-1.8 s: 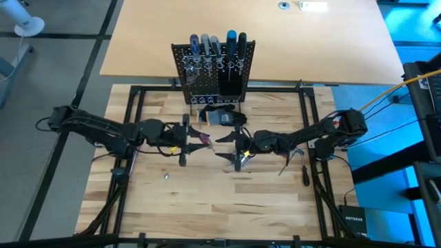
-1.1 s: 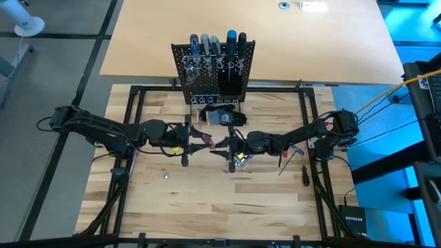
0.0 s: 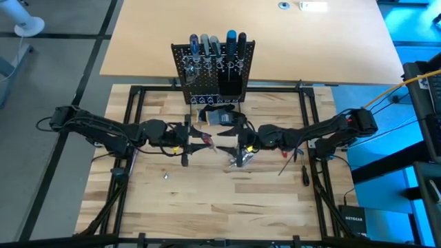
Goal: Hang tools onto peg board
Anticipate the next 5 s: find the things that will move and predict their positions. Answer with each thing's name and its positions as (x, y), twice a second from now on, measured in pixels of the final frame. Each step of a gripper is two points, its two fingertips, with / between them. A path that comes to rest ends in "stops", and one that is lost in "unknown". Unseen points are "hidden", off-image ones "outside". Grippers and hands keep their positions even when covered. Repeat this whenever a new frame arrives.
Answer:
short red-handled screwdriver: (209, 142) (209, 138) (206, 123) (192, 103) (187, 98) (186, 94) (188, 92) (190, 91) (191, 92) stops
robot's left gripper: (211, 137)/(211, 144) (211, 134)/(211, 140) (209, 119)/(211, 124) (189, 94)/(194, 98) (187, 94)/(192, 98) (186, 88)/(191, 92) (187, 88)/(192, 91) (191, 88)/(196, 91) (192, 89)/(196, 92) (191, 91)/(195, 93) (193, 94)/(199, 97)
robot's right gripper: (216, 147)/(217, 135) (219, 144)/(220, 133) (238, 142)/(239, 132) (240, 144)/(242, 135) stops

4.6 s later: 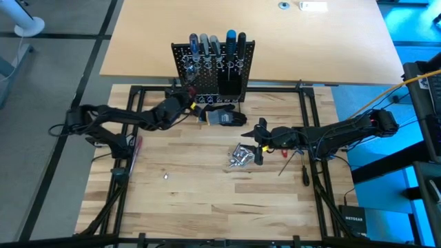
robot's left gripper: (192, 91)/(196, 94) (192, 94)/(199, 98) (184, 97)/(191, 102) (177, 107)/(184, 114) (181, 108)/(188, 116) (188, 108)/(193, 115) (188, 96)/(192, 100) (188, 95)/(192, 99) (189, 99)/(192, 103) (175, 108)/(179, 112) (167, 122)/(174, 128)

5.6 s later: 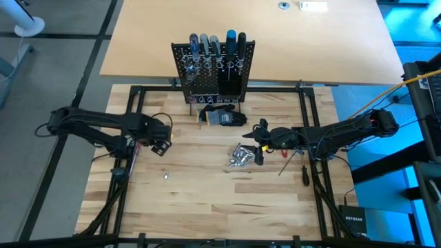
robot's left gripper: (149, 140)/(157, 146) (144, 146)/(151, 154) (142, 148)/(148, 155) (137, 149)/(140, 158) (137, 149)/(139, 158) (136, 150)/(139, 159) (141, 154)/(145, 162) (138, 153)/(143, 162) (131, 155)/(133, 160) (130, 155)/(132, 160) (134, 154)/(136, 159)

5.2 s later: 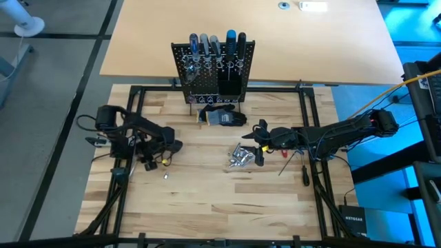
long red-handled screwdriver: (137, 156) (143, 158) (149, 160) (151, 158) (153, 158) (154, 158) (164, 152) (179, 144) (201, 134) (207, 132) (208, 135)
robot's left gripper: (136, 155)/(138, 160) (143, 157)/(145, 162) (148, 157)/(151, 162) (152, 152)/(158, 159) (156, 150)/(162, 157) (158, 151)/(162, 156) (167, 149)/(170, 152) (184, 137)/(187, 141) (206, 128)/(207, 134) (212, 129)/(212, 135) (211, 132)/(212, 138)
robot's right gripper: (241, 147)/(242, 138) (241, 146)/(242, 138) (240, 147)/(242, 138) (240, 147)/(242, 138) (241, 147)/(242, 138) (240, 147)/(242, 138) (241, 147)/(242, 138) (240, 147)/(242, 138) (236, 141)/(237, 132) (216, 141)/(217, 130) (205, 143)/(206, 132)

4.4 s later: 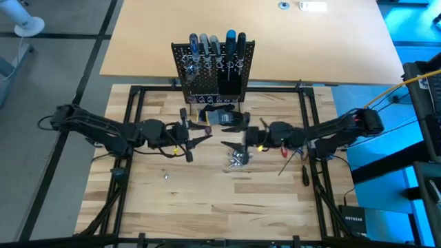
long red-handled screwdriver: (207, 132) (208, 135) (208, 137) (216, 130) (236, 114) (252, 99) (252, 85) (245, 85) (243, 86) stops
robot's left gripper: (211, 128)/(212, 134) (211, 132)/(212, 138) (211, 132)/(212, 138) (206, 128)/(207, 140) (192, 121)/(195, 132) stops
robot's right gripper: (221, 141)/(222, 130) (206, 142)/(207, 131) (205, 140)/(206, 136) (209, 135)/(210, 130) (235, 117)/(236, 113) (251, 96)/(253, 94) (249, 86)/(251, 84) (241, 84)/(243, 83) (239, 88)/(241, 86) (238, 90)/(240, 88) (237, 91)/(240, 89)

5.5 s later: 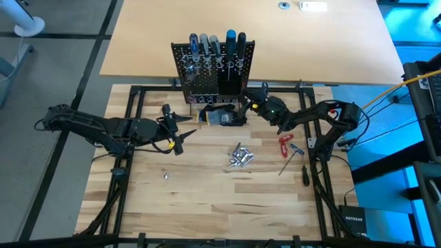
long red-handled screwdriver: (242, 92) (241, 95) (240, 98) (239, 98) (240, 97) (239, 97) (239, 97) (238, 97) (238, 97) (236, 98) (234, 99)
robot's right gripper: (236, 93)/(240, 90) (235, 94)/(240, 89) (236, 102)/(240, 96) (236, 99)/(240, 94) (234, 94)/(239, 89) (244, 102)/(248, 95) (239, 103)/(240, 100) (238, 97)/(238, 97) (233, 107)/(233, 107) (228, 101)/(229, 101) (233, 97)/(233, 97)

